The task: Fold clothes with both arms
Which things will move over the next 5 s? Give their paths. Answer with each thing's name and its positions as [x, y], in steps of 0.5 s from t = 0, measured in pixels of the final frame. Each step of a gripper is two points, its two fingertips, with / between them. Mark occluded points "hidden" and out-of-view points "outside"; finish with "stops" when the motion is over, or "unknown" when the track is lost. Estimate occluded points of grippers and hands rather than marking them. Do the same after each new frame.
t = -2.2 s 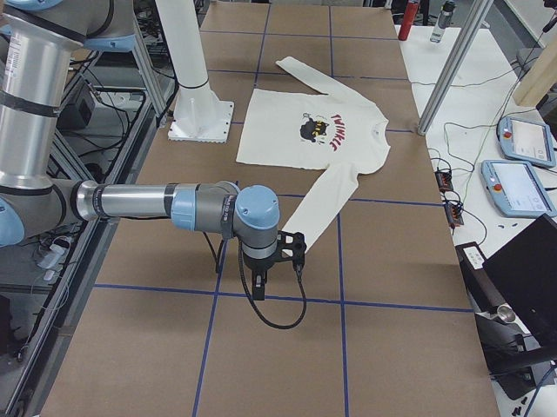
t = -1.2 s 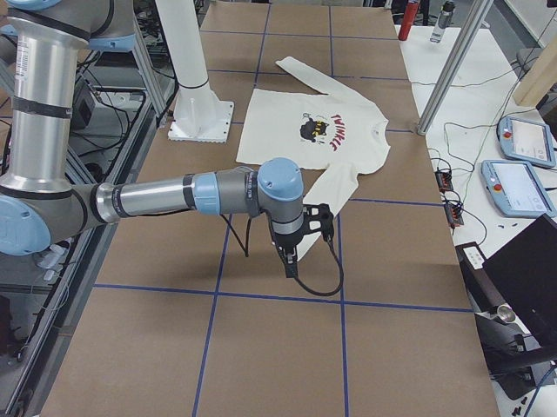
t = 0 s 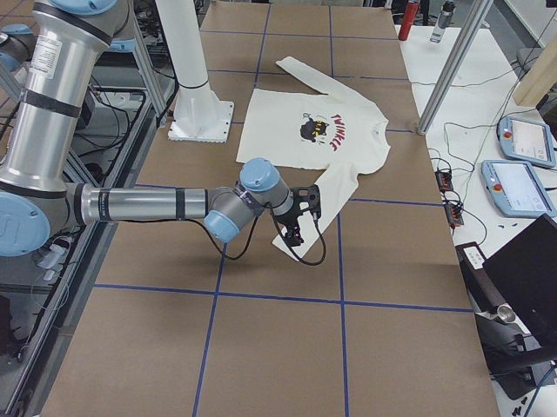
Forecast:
robot's right gripper: [300, 216]/[301, 242] [304, 234]/[304, 252] [302, 243]/[303, 260] [299, 247]/[300, 263] [299, 250]/[299, 261] [299, 254]/[299, 254] [304, 227]/[304, 227] [323, 176]/[323, 176] [353, 114]/[353, 114] [365, 80]/[365, 80] [354, 80]/[354, 81]

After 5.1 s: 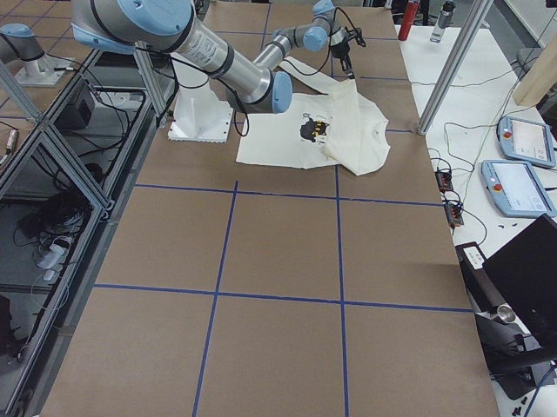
robot's left gripper: outside outside outside outside [323, 1]/[313, 6] [305, 29]/[297, 34] [288, 50]/[281, 57] [282, 56]/[274, 63] stops
robot's right gripper: [353, 79]/[353, 80] [350, 76]/[350, 76] [351, 65]/[351, 72] [360, 57]/[361, 68] [369, 87]/[374, 100] [363, 127]/[374, 144] [340, 166]/[352, 187] [332, 172]/[343, 193] stops

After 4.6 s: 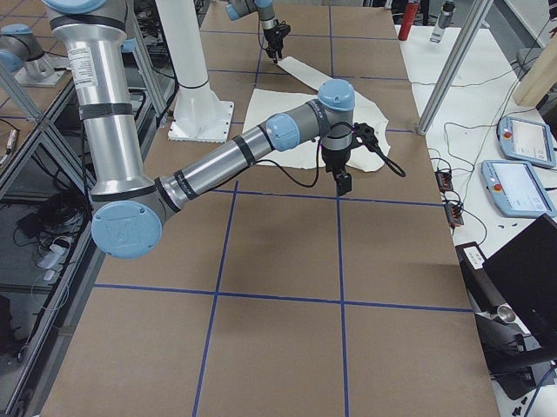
robot's left gripper: [281, 60]/[276, 64] [280, 61]/[277, 64] [279, 63]/[279, 63] [282, 61]/[278, 65] [283, 58]/[276, 66] [283, 60]/[277, 67] [282, 63]/[279, 66] [287, 61]/[286, 61] [315, 52]/[315, 53] [339, 55]/[339, 55] [364, 72]/[364, 73]

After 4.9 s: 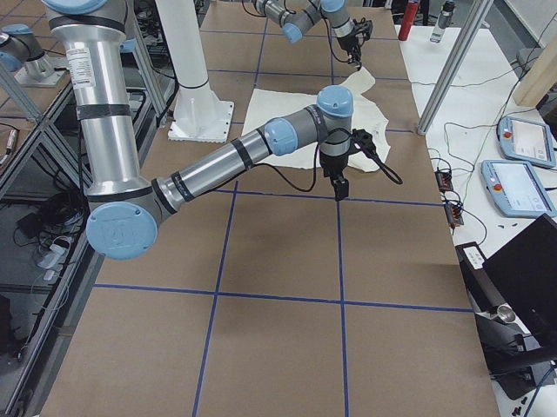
robot's left gripper: [360, 70]/[360, 70] [367, 96]/[367, 96] [342, 129]/[342, 129] [332, 139]/[332, 139] [335, 133]/[328, 140] [341, 112]/[333, 120] [330, 80]/[320, 88] [308, 60]/[300, 66] [278, 76]/[277, 80] [266, 83]/[265, 88] [259, 87]/[259, 91]
robot's right gripper: [327, 177]/[338, 199] [326, 179]/[337, 201] [326, 180]/[336, 203] [325, 181]/[335, 204] [326, 179]/[336, 201] [330, 164]/[339, 185] [322, 140]/[326, 159] [293, 130]/[291, 150] [263, 124]/[254, 143] [257, 123]/[248, 142] [257, 123]/[249, 142]

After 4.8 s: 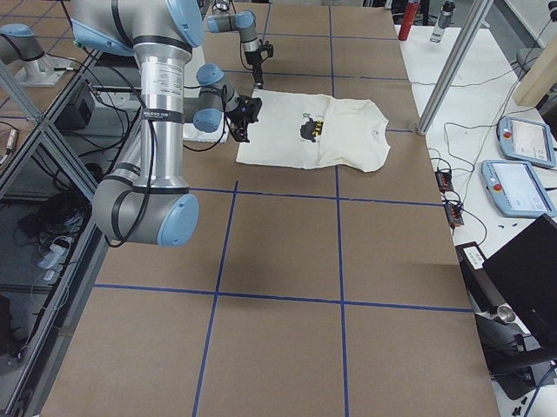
robot's right gripper: [257, 123]/[249, 142] [257, 123]/[249, 142] [257, 123]/[249, 142] [257, 123]/[249, 142] [257, 124]/[248, 143] [253, 130]/[243, 147] [247, 147]/[237, 161] [245, 153]/[236, 165] [243, 155]/[235, 165] [241, 157]/[238, 162] [240, 155]/[240, 156]

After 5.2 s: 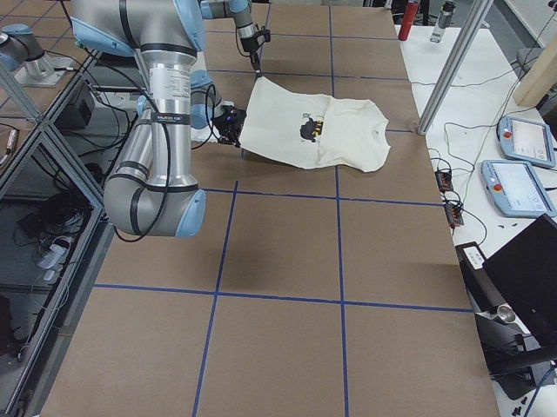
robot's left gripper: [260, 78]/[260, 79] [244, 44]/[244, 44] [255, 38]/[255, 38] [293, 40]/[293, 40] [324, 52]/[324, 52] [341, 73]/[341, 74] [343, 80]/[343, 81] [340, 78]/[339, 84] [314, 73]/[311, 82] [295, 83]/[294, 88] [288, 88]/[287, 93]
robot's right gripper: [239, 147]/[239, 147] [229, 116]/[229, 117] [245, 107]/[245, 107] [280, 108]/[280, 108] [315, 119]/[315, 120] [337, 142]/[337, 143] [343, 152]/[343, 153] [344, 145]/[341, 152] [344, 133]/[339, 149] stops

